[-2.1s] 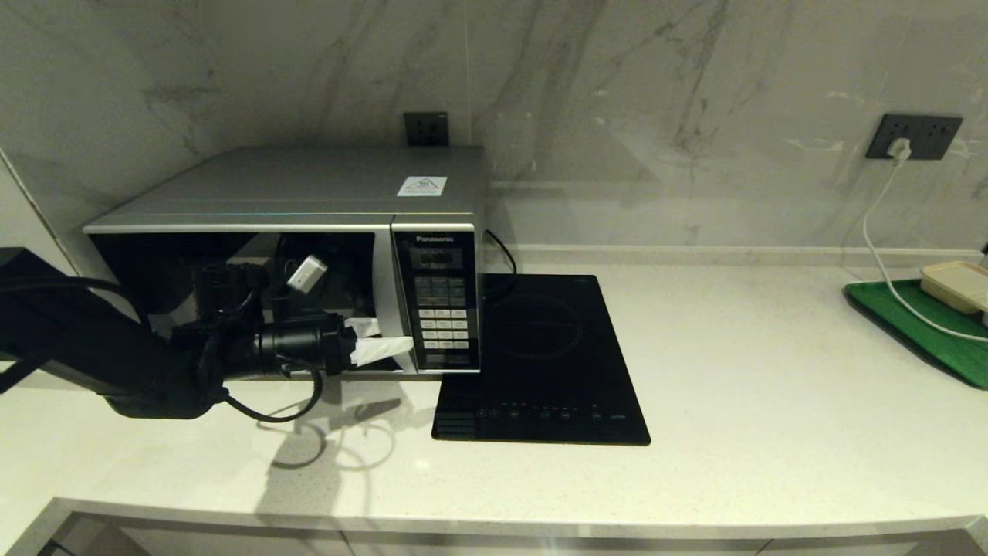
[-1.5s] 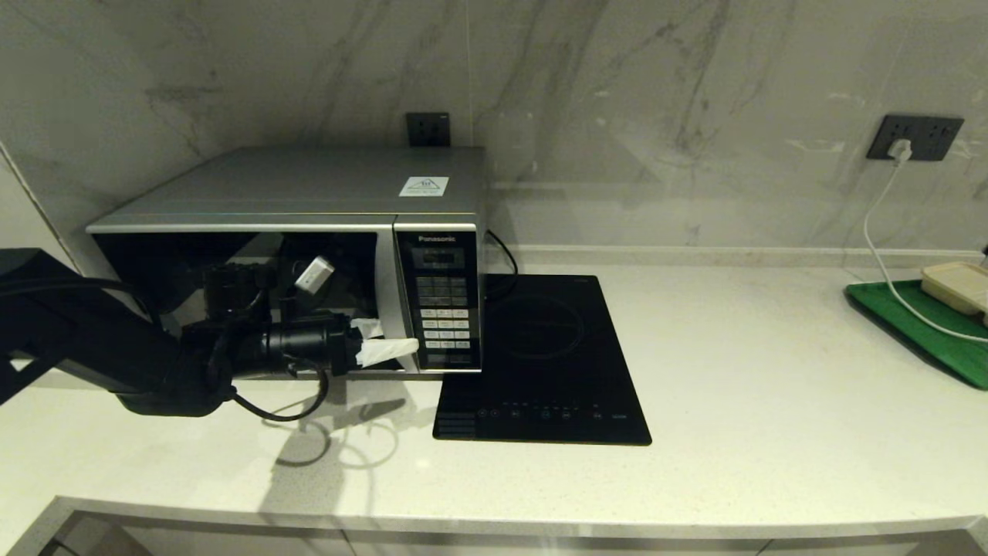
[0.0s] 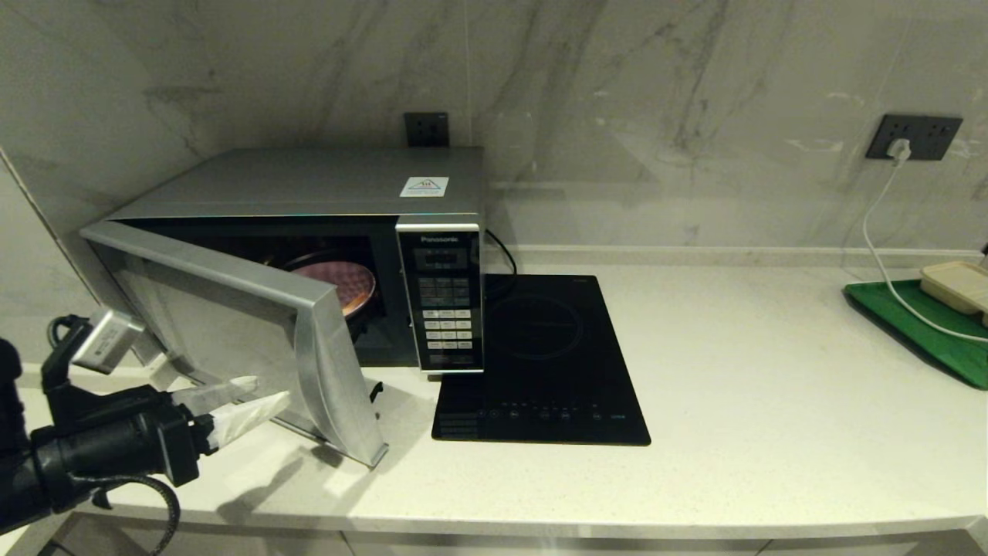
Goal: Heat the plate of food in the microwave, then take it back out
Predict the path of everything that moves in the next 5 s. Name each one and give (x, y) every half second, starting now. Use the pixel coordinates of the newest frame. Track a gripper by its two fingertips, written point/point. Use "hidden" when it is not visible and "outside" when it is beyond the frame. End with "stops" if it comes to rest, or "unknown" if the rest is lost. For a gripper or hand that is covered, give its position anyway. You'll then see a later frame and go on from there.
silver microwave door: (239, 335) (227, 354) (188, 412) (154, 410) (119, 407) (86, 404) (78, 398) (71, 392) stops
robot's left gripper: (254, 382)/(286, 395) (97, 305)/(100, 305) outside (47, 163)/(51, 164) (72, 198)/(76, 199) (123, 297)/(127, 298) (203, 324)/(206, 325) (203, 343)/(244, 363) (259, 317)/(311, 352) (298, 309)/(347, 346) (297, 311)/(345, 349)

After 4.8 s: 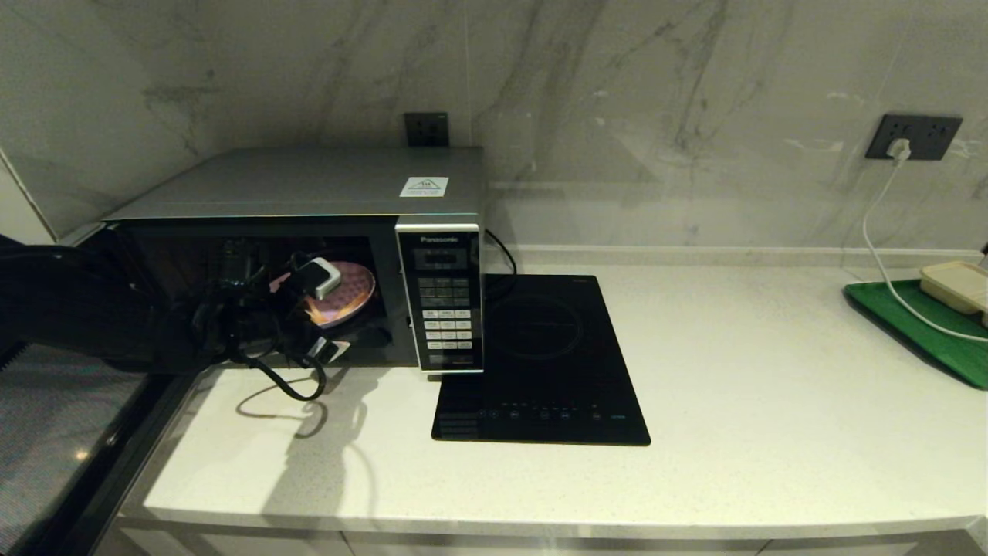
robot's left gripper: (294, 307)/(343, 345) (296, 316)/(344, 354) (262, 298)/(307, 348) (268, 305)/(305, 359) (290, 316)/(319, 369) (301, 311)/(330, 361) (304, 321)/(332, 371) (305, 329)/(331, 379) (306, 322)/(333, 372) (313, 331)/(330, 362) (319, 339)/(322, 345)

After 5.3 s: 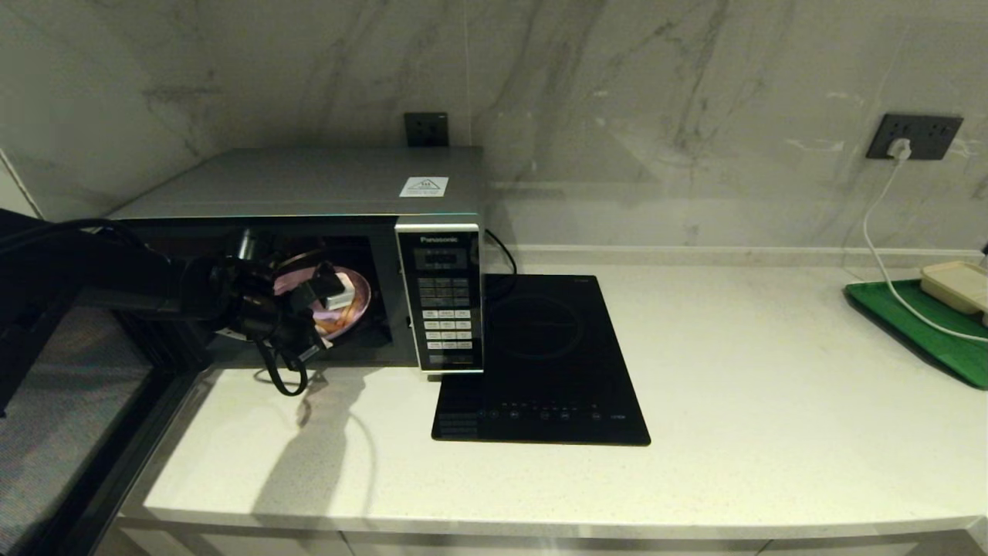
purple plate of fries: (312, 303) (300, 298) (298, 302) (295, 310) (293, 328) (309, 354) (325, 380) (339, 413) (403, 406) (480, 412) (520, 416)
robot's left gripper: (319, 338)/(322, 344) (320, 327)/(321, 330) (318, 326)/(319, 329) (314, 335)/(315, 338) (308, 354)/(309, 357) (311, 377)/(312, 381) (333, 419)/(334, 423) (343, 477)/(344, 483) (402, 478)/(402, 483) (473, 484)/(473, 490) (520, 488)/(520, 494)

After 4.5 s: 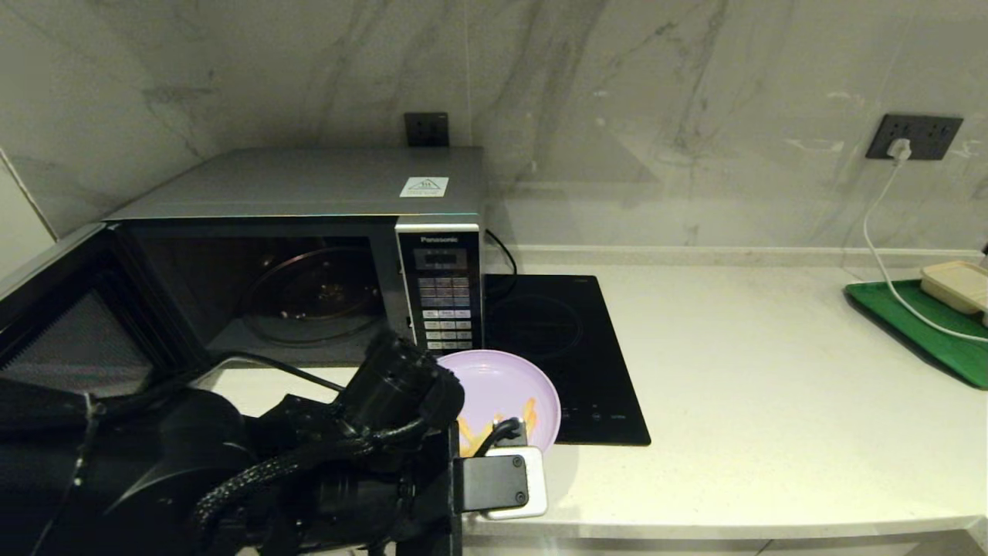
purple plate of fries: (485, 412) (522, 417) (560, 421) (567, 418) stops
robot's left gripper: (478, 485)/(478, 491) (524, 488)/(524, 493) (572, 484)/(572, 489) (585, 471)/(586, 476) (584, 463)/(584, 467) (573, 450)/(578, 486) (567, 429)/(577, 500) (543, 432)/(553, 485) (455, 421)/(456, 424) (256, 311)/(257, 313) outside/(3, 253)

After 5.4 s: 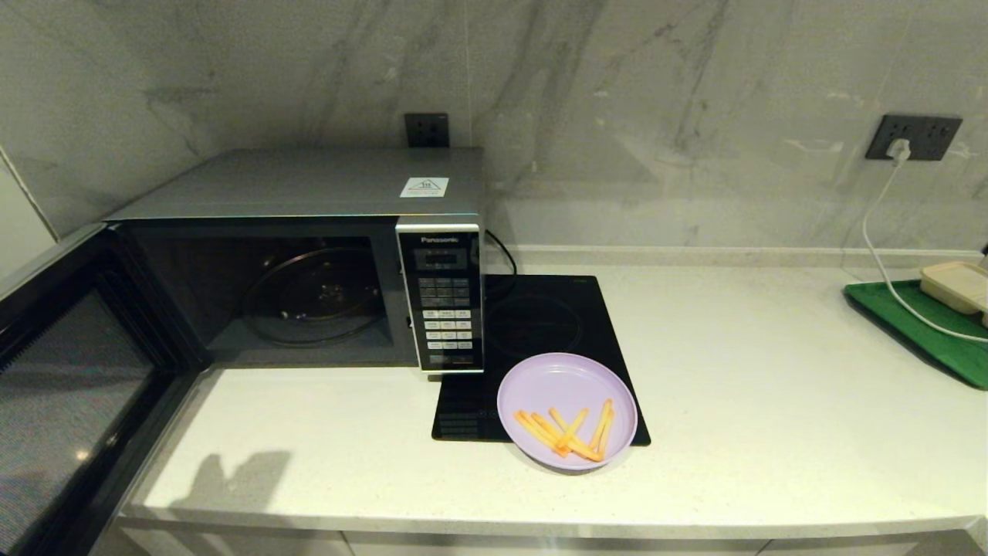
silver microwave door: (71, 392) (71, 392) (71, 392) (74, 396) (78, 403) (97, 416) (110, 419) (105, 420) (115, 419) (132, 417) (150, 414)
robot's left gripper: outside outside outside outside outside outside (89, 327)/(92, 325) (68, 287)/(72, 285) outside outside (15, 409)/(18, 407)

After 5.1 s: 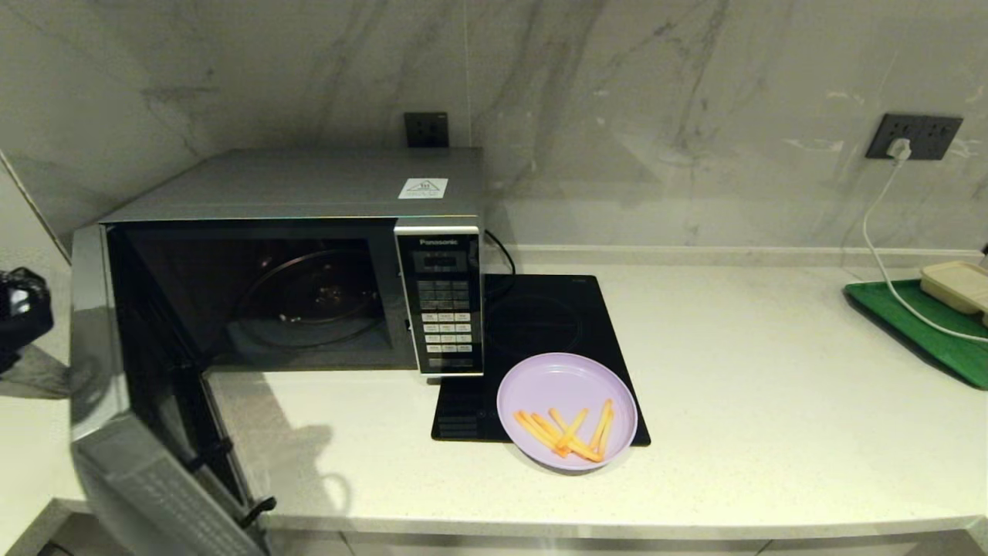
silver microwave door: (154, 414) (234, 349) (252, 326) (253, 309) stops
robot's left gripper: (62, 392)/(66, 390) (213, 320)/(216, 318) (312, 303)/(315, 302) (359, 257)/(362, 256) (375, 237)/(377, 236) (371, 228)/(373, 228) (313, 253)/(316, 253) (75, 207)/(79, 207) outside stops

